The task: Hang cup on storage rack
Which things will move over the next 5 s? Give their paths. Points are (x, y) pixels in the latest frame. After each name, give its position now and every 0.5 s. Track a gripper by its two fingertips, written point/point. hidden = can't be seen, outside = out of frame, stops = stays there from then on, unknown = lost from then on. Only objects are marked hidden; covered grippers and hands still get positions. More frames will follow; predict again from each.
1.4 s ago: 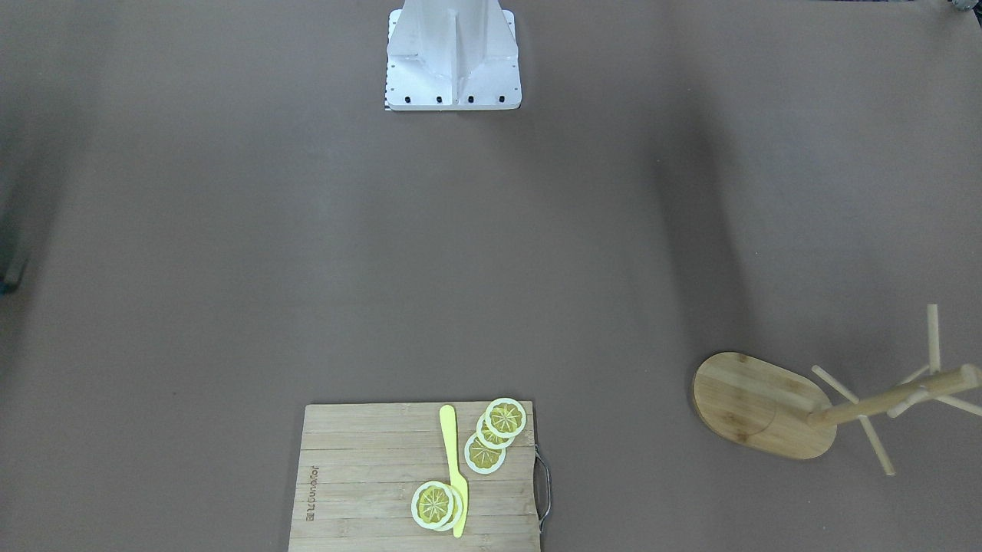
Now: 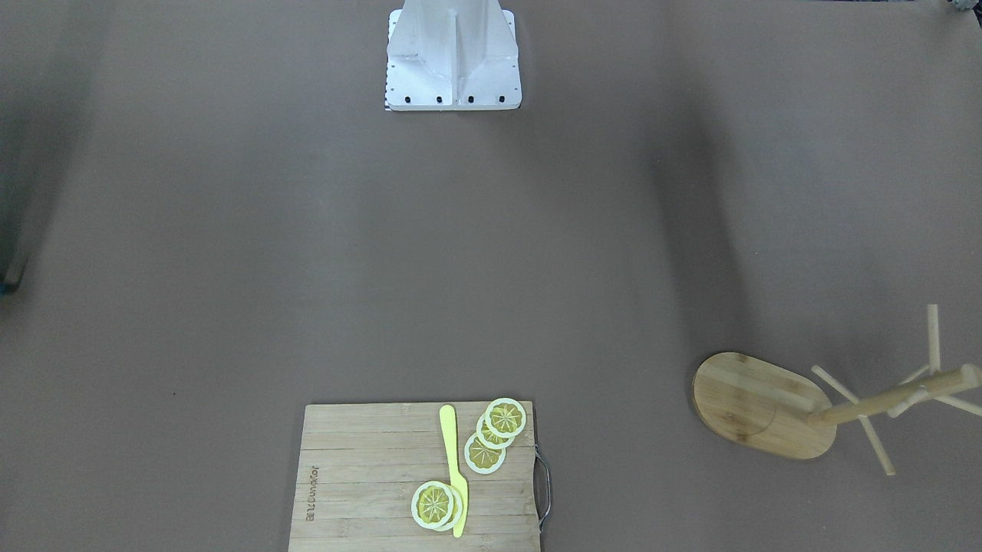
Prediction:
blue mug: (2, 284) (2, 291) (2, 298) (49, 312) (146, 333) (265, 330) (446, 263) (484, 258) (499, 262) (499, 266) (499, 270)
robot's right gripper: outside outside outside outside outside (259, 322)/(255, 323) (423, 257)/(420, 258) (460, 245)/(458, 246) (468, 257)/(465, 259) (474, 256)/(462, 263) (497, 249)/(448, 275)

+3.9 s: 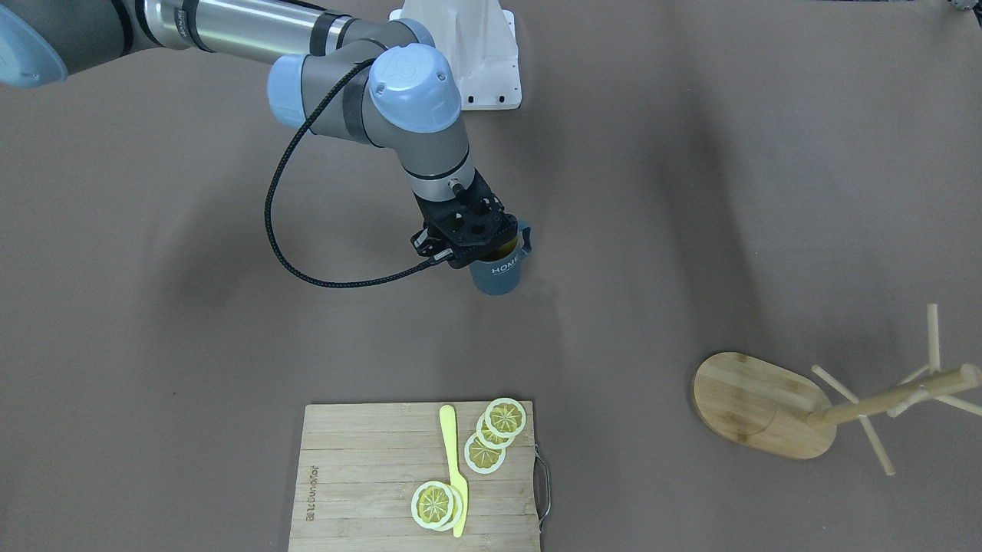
robot's left gripper: outside outside outside outside (980, 171)/(911, 120) (683, 234)/(640, 178) (598, 281)/(566, 230) (577, 281)/(550, 231) (543, 275)/(518, 228) (535, 279)/(511, 233) (521, 266)/(516, 255)
robot's right gripper: (467, 257)/(465, 258) (470, 257)/(465, 261) (496, 248)/(453, 271) (447, 273)/(383, 301) (328, 314)/(260, 336) (269, 334)/(199, 354) stops

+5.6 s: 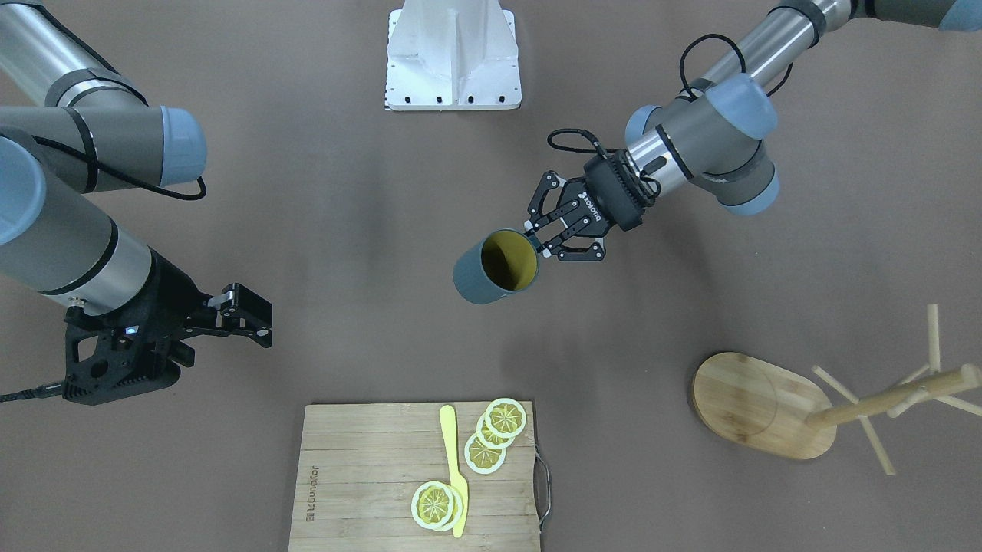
blue mug: (497, 267) (588, 299) (672, 333) (753, 369) (833, 405) (871, 428) (875, 433) (882, 431) (880, 416) (876, 398) (879, 394)
robot's left gripper: (522, 256)/(514, 244) (587, 286)/(579, 276) (680, 265)/(683, 256) (773, 290)/(785, 283) (831, 358)/(848, 354) (833, 387)/(850, 384) (842, 393)/(860, 391) (850, 391)/(868, 389) (851, 381)/(869, 379) (843, 359)/(860, 357) (801, 334)/(816, 332)
robot's right gripper: (266, 340)/(195, 358) (229, 350)/(155, 368) (151, 372)/(73, 383) (91, 383)/(12, 389) (91, 381)/(12, 388) (93, 381)/(14, 388) stops

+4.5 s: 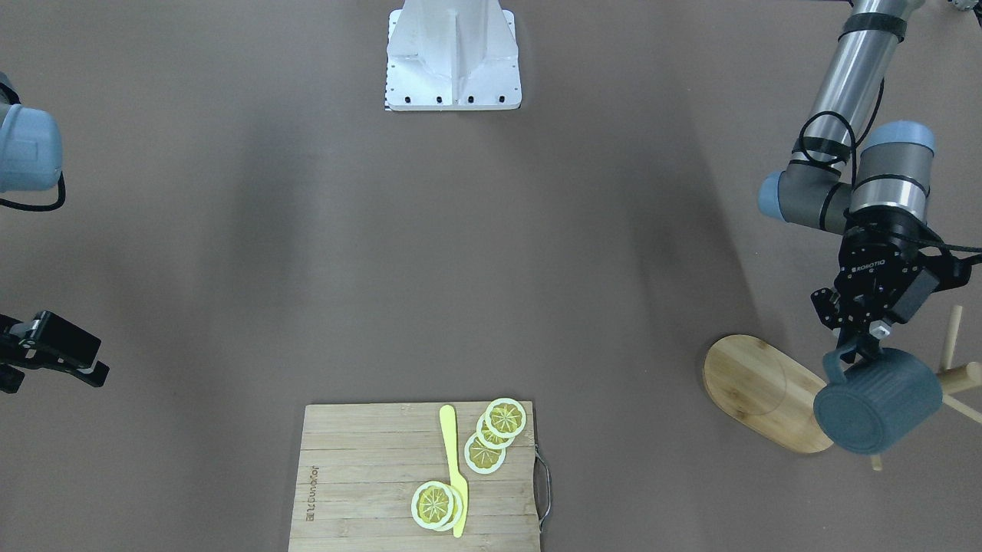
robot's left gripper: (846, 361)/(863, 359) (802, 336)/(818, 334) (828, 330)/(845, 329) (862, 342)/(880, 342) (861, 347)/(879, 347) (861, 352)/(879, 352) (846, 354)/(901, 357) (854, 339)/(935, 338) (887, 295)/(950, 270) outside outside
robot's right gripper: (101, 379)/(22, 386) (99, 379)/(20, 386) (99, 379)/(19, 386) (100, 376)/(20, 383) (103, 375)/(23, 382) (108, 375)/(28, 382) (112, 375)/(33, 382) (112, 375)/(33, 382) (109, 374)/(31, 380) (94, 374)/(18, 378) (57, 381)/outside

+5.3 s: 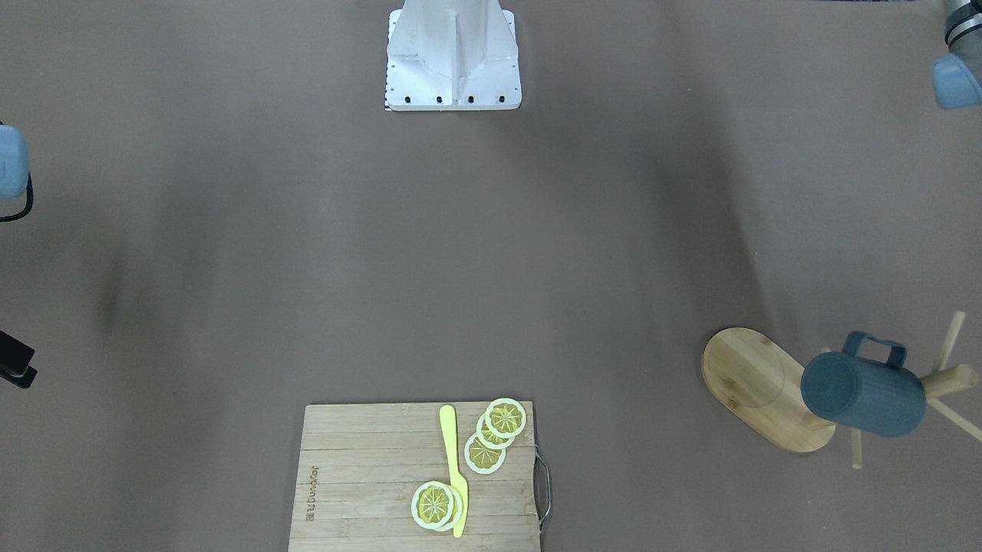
robot's right gripper: (28, 381)/outside outside outside outside outside outside outside outside outside outside outside

